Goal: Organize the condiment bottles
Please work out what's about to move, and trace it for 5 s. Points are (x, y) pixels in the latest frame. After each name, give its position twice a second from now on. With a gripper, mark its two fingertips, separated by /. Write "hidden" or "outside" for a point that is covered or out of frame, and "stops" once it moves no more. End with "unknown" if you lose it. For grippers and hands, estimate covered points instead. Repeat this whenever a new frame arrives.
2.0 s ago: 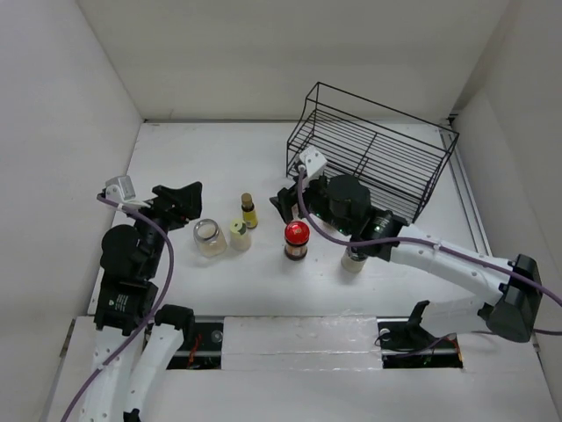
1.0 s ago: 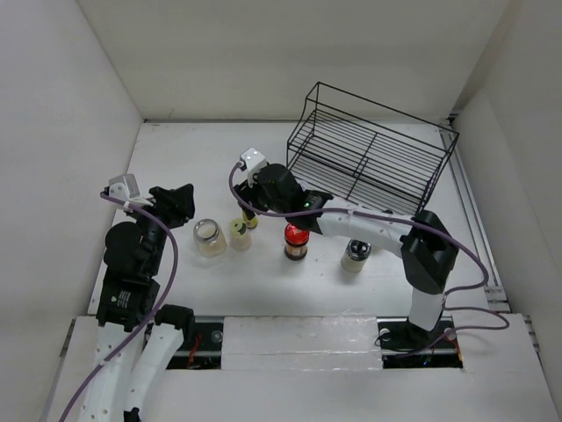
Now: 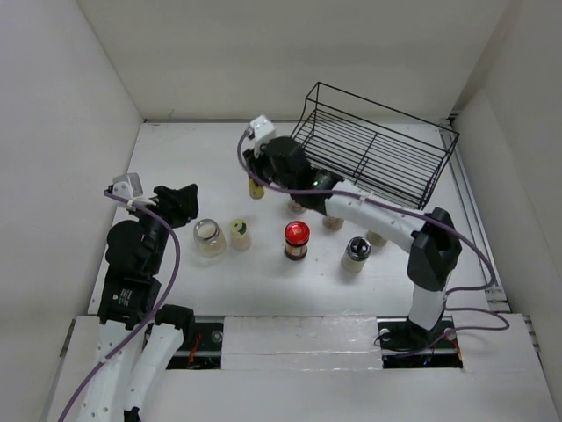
small yellow-label bottle: (255, 179) (315, 52) (332, 75) (327, 105) stops
red-lid sauce jar: (296, 241) (296, 241) (296, 241) (296, 241) (296, 241) (296, 241) (296, 241) (297, 232) (301, 204) (351, 91) (357, 95)
robot's left gripper: (175, 189)/(194, 184) (181, 188)/(201, 183) (183, 187)/(203, 183) (186, 187)/(207, 183) (196, 189)/(217, 185) (201, 189)/(223, 187) stops
robot's right gripper: (249, 165)/(257, 159) (319, 27)/(331, 25) (331, 49)/(341, 48) (323, 87)/(332, 85) (316, 82)/(344, 77) (319, 127)/(326, 124) (290, 235)/(313, 215) (286, 244)/(308, 225) (290, 229)/(308, 214) (348, 67)/(375, 61) (349, 80)/(372, 76)

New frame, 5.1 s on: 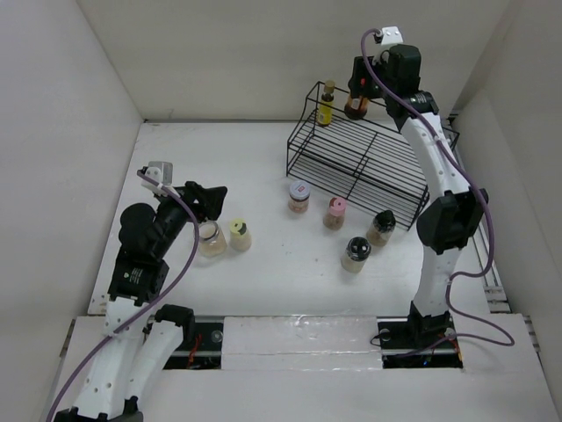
red-lid sauce jar: (358, 96) (353, 113) stops
black-cap bottle of white powder: (356, 255) (356, 255) (356, 255) (356, 255) (356, 255) (356, 255) (356, 251) (351, 205) (381, 108) (390, 103) (394, 106)
robot's right gripper: (350, 82)/(372, 79) (345, 99)/(366, 95) (343, 91)/(367, 88) (364, 88)/(389, 85) (338, 218)/(361, 212) (349, 233)/(368, 231) (359, 238)/(363, 238) (354, 182)/(360, 182) (391, 59)/(396, 59) (398, 66)/(403, 67) (403, 70)/(407, 71)

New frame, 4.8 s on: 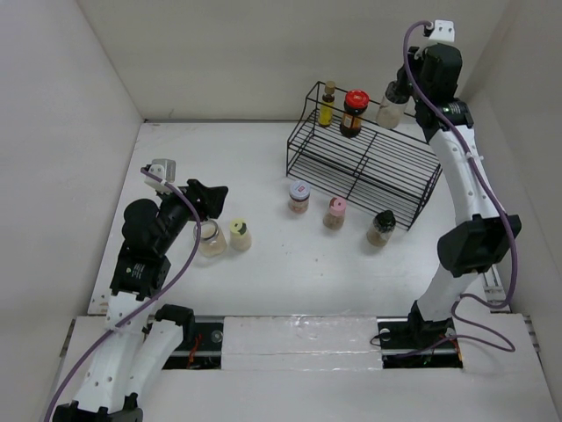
black-cap bottle of white powder: (393, 105) (394, 110) (385, 131) stops
black-cap bottle of brown spice: (381, 229) (381, 229) (381, 229) (381, 229) (381, 229) (381, 229) (381, 229) (380, 226) (371, 226) (375, 183) (415, 134)
robot's right gripper: (401, 70)/(405, 71) (401, 78)/(405, 78) (389, 102)/(393, 102) (380, 100)/(397, 102) (405, 68)/(429, 72) (384, 150)/(393, 151) (380, 212)/(396, 216) (382, 210)/(391, 212) (375, 210)/(384, 211) (395, 116)/(405, 119) (434, 91)/(443, 94)

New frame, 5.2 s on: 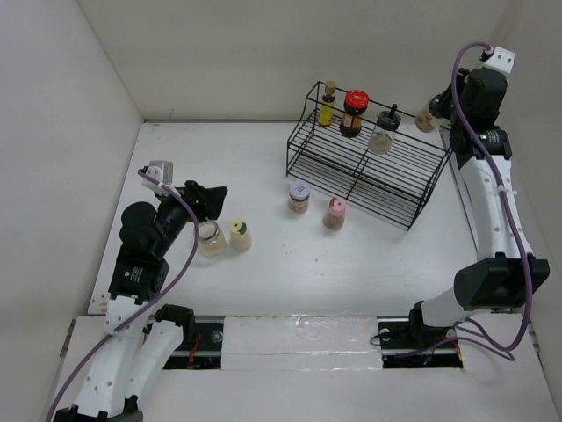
black-cap bottle of brown spice: (432, 113) (424, 130) (417, 140) stops
white-lid jar: (299, 197) (299, 197) (299, 197) (299, 197) (299, 197) (299, 197) (299, 191) (308, 159) (325, 121) (321, 131) (321, 131)
robot's right gripper: (444, 93)/(454, 97) (435, 111)/(444, 115) (425, 120)/(438, 124) (426, 102)/(444, 107) (302, 193)/(322, 186) (293, 200)/(315, 192) (290, 197)/(308, 191) (304, 139)/(325, 134) (319, 123)/(339, 120) (312, 130)/(335, 127) (323, 125)/(333, 123)

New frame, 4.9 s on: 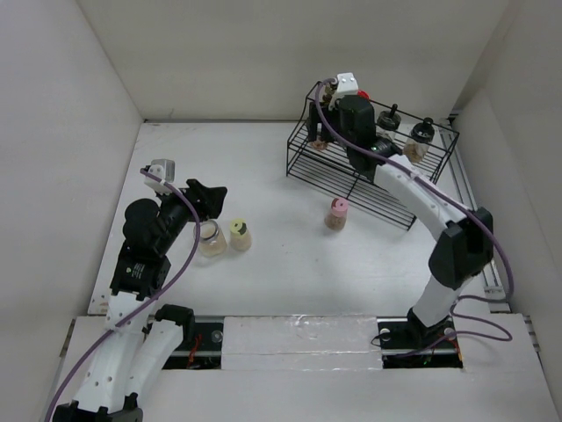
pink-cap shaker: (336, 215) (336, 215) (334, 207) (328, 189) (349, 130) (349, 139) stops
yellow-cap shaker: (240, 235) (240, 235) (240, 235) (240, 235) (240, 235) (240, 235) (240, 235) (240, 235) (240, 235) (239, 234) (255, 215)
robot's left gripper: (202, 187)/(224, 187) (202, 187)/(224, 187) (202, 187)/(224, 187) (202, 187)/(225, 187) (202, 187)/(225, 187) (202, 187)/(225, 187) (202, 187)/(225, 187) (202, 187)/(225, 187) (191, 188)/(214, 185) (181, 189)/(204, 184) (182, 189)/(205, 184)
robot's right gripper: (308, 123)/(332, 119) (333, 205)/(360, 201) (325, 207)/(346, 203) (322, 180)/(339, 177) (351, 119)/(369, 119) (346, 131)/(363, 130) (345, 132)/(364, 130) (346, 119)/(373, 117) (255, 239)/(270, 221) (235, 237)/(249, 220) (233, 229)/(242, 217)

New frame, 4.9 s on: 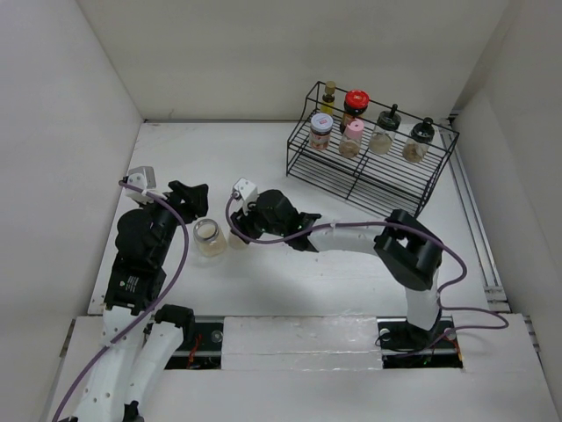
yellow-cap shaker: (238, 233) (343, 123) (381, 145) (378, 154) (378, 155) (378, 155) (378, 155) (378, 155) (378, 155) (378, 155) hidden
wide clear glass jar: (210, 238) (210, 238) (210, 238) (210, 238) (210, 238) (210, 238) (210, 238) (210, 238) (209, 240) (235, 238) (344, 139)
robot's left gripper: (182, 189)/(205, 184) (184, 189)/(208, 184) (185, 189)/(208, 185) (186, 189)/(209, 185) (186, 189)/(209, 184) (159, 195)/(180, 180) (146, 201)/(164, 183) (146, 201)/(164, 182) (147, 200)/(166, 182) (149, 200)/(168, 182) (189, 184)/(213, 179)
robot's right gripper: (231, 230)/(241, 218) (339, 119)/(357, 114) (380, 134)/(398, 135) (376, 144)/(393, 145) (374, 137)/(401, 138) (261, 208)/(277, 190) (212, 246)/(227, 223) (197, 239)/(212, 216) (194, 242)/(206, 222) (218, 241)/(231, 221) (345, 126)/(373, 119)

